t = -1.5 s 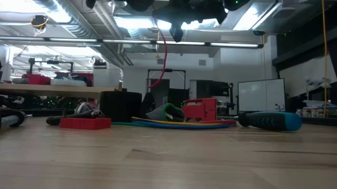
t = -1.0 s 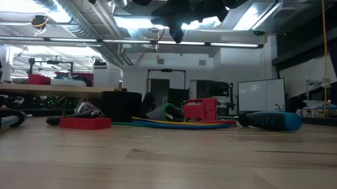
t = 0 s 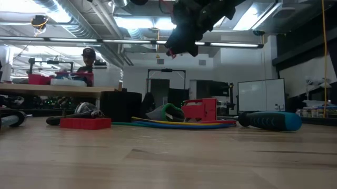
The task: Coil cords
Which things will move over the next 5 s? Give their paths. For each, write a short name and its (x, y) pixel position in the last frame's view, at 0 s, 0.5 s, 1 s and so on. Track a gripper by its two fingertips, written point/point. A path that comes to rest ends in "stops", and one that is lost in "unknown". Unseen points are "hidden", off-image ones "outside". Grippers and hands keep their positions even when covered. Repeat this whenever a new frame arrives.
red cord: (172, 22) (173, 23) (175, 23) (174, 23) (173, 22) (171, 20) (168, 14) (164, 8) (163, 6) (164, 10) (160, 19)
black spool: (138, 0) (138, 0) (138, 0) (138, 0) (138, 0) (138, 0) hidden hidden hidden hidden (130, 0)
robot's right gripper: (166, 47)/(168, 54) (166, 44)/(168, 52) (172, 23)/(173, 31) (170, 21)/(172, 29) (174, 27)/(175, 32) (173, 28)/(173, 28) (171, 27)/(171, 27) (154, 21)/(154, 21) (153, 20)/(154, 20) (152, 16)/(154, 24) (152, 19)/(156, 29)

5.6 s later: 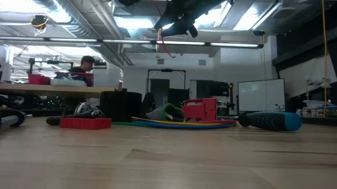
red cord: (161, 25) (158, 23) (154, 22) (155, 22) (157, 22) stops
robot's right gripper: (156, 28)/(162, 35) (155, 28)/(162, 36) (153, 18)/(159, 26) (159, 31)/(166, 37) (154, 26)/(160, 34) (165, 39)/(172, 45) (157, 22)/(163, 30) (161, 29)/(167, 37) (156, 8)/(161, 18) (159, 14)/(165, 22) (159, 14)/(165, 22)

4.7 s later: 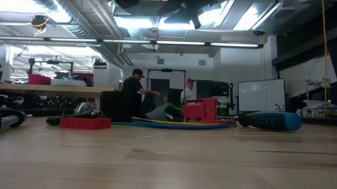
red cord: (158, 22) (158, 22) (155, 22) (150, 22) (144, 18) (138, 13) (139, 12) (141, 10) (142, 8) (143, 11) (141, 12)
black spool: (127, 0) (127, 0) (127, 0) (127, 0) (132, 1) (133, 2) (131, 4) (132, 7) (134, 11) (136, 13) (137, 12)
robot's left gripper: outside outside outside outside outside outside (122, 7)/(122, 7) (121, 9)/(121, 9) (126, 15)/(126, 15) (127, 16)/(127, 16) (129, 15)/(129, 15)
robot's right gripper: (159, 14)/(165, 22) (159, 14)/(165, 22) (157, 20)/(160, 24) (147, 35)/(147, 35) (139, 22)/(139, 22) (138, 18)/(138, 18) (143, 19)/(143, 19) (144, 19)/(144, 19) outside (153, 13)/(153, 13) (147, 14)/(147, 14)

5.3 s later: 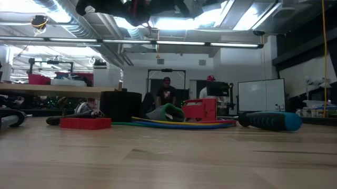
red cord: (139, 13) (138, 15) (140, 16) (146, 22) (150, 29) (148, 51) (148, 63) (168, 52) (229, 32) (215, 71) (206, 68)
black spool: (137, 13) (137, 15) (136, 16) (134, 18) (131, 15) (131, 14) (137, 8) (145, 0) hidden (200, 0) (197, 0)
robot's left gripper: (128, 15)/(128, 15) (129, 18)/(129, 18) (129, 18)/(129, 18) (125, 22)/(125, 22) (123, 18)/(123, 18) (122, 15)/(122, 15) (125, 17)/(125, 17) outside outside outside (184, 3)/(184, 3)
robot's right gripper: (147, 14)/(147, 14) (146, 11)/(146, 11) (148, 12)/(148, 12) (148, 16)/(150, 18) (155, 22)/(159, 27) (173, 11)/(176, 15) (211, 36)/(213, 35) (252, 30)/(255, 29) (250, 35)/(251, 39) (228, 44)/(227, 49) (214, 18)/(213, 26)

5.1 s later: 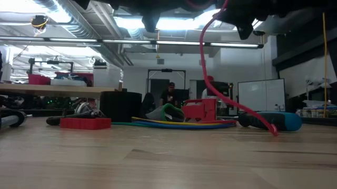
red cord: (204, 67) (204, 67) (203, 67) (202, 67) (203, 67) (203, 67) (204, 67) (205, 68) (204, 70) (203, 71) (196, 71)
black spool: (197, 0) (196, 0) (195, 0) (195, 0) (195, 0) (196, 0) (196, 0) (195, 0) (191, 0) stops
robot's left gripper: (184, 3)/(184, 3) (184, 4)/(184, 4) (184, 4)/(184, 4) (184, 4)/(184, 4) (184, 3)/(184, 3) (183, 3)/(183, 3) (184, 2)/(184, 2) outside outside (184, 2)/(183, 1) (179, 1)/outside
robot's right gripper: (216, 10)/(213, 20) outside/(212, 5) outside/(207, 5) outside/(208, 2) outside outside outside/(206, 6) (207, 1)/(202, 13) outside/(192, 1) outside outside

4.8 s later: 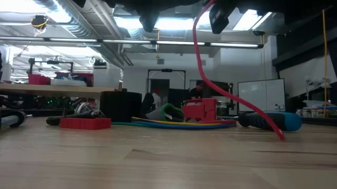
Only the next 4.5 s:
red cord: (201, 71) (188, 71) (188, 65) (187, 53) (187, 50) (187, 51) (185, 52) (175, 54) (170, 53) (171, 56)
black spool: (187, 0) (192, 3) (192, 1) (195, 0) (198, 0) (201, 0) (201, 0) (194, 3) (208, 38) (211, 56)
robot's left gripper: (183, 4)/(183, 2) outside outside (171, 8)/outside (187, 31)/(189, 24) (191, 40)/(193, 36) (186, 48)/(186, 47) (168, 73)/(168, 73) (163, 64)/(163, 64) (162, 60)/(162, 60)
robot's right gripper: outside (196, 1)/(196, 2) (196, 1)/(196, 2) outside outside outside outside (202, 1)/(202, 2) (214, 39)/(214, 40) (216, 55)/(216, 56)

